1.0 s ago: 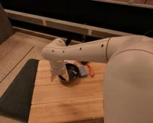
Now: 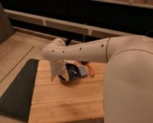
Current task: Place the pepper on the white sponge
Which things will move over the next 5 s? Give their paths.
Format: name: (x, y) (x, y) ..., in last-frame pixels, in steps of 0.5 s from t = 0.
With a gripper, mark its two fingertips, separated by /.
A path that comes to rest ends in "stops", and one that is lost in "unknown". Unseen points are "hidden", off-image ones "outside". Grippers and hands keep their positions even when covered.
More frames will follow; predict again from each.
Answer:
robot's right gripper: (54, 81)/(69, 79) (54, 81)/(69, 79) (54, 81)/(69, 79) (57, 76)/(72, 74) (71, 60)/(86, 58) (73, 63)/(87, 61) (88, 60)/(102, 60) (94, 60)/(107, 60) (95, 63)/(108, 64) (93, 65)/(106, 65) (94, 66)/(106, 66)

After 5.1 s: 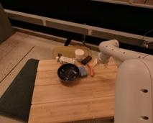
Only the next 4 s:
red-orange chili pepper: (91, 71) (91, 71) (91, 71) (92, 71) (92, 68) (92, 65) (90, 64) (85, 66) (81, 68)
robot's right gripper: (93, 67)/(105, 67) (90, 70)/(100, 71) (90, 72)/(100, 72) (94, 72)/(96, 72) (95, 70)/(96, 70) (94, 67)/(95, 67) (89, 64)/(89, 64) (84, 67)/(85, 67) (78, 70)/(87, 69)

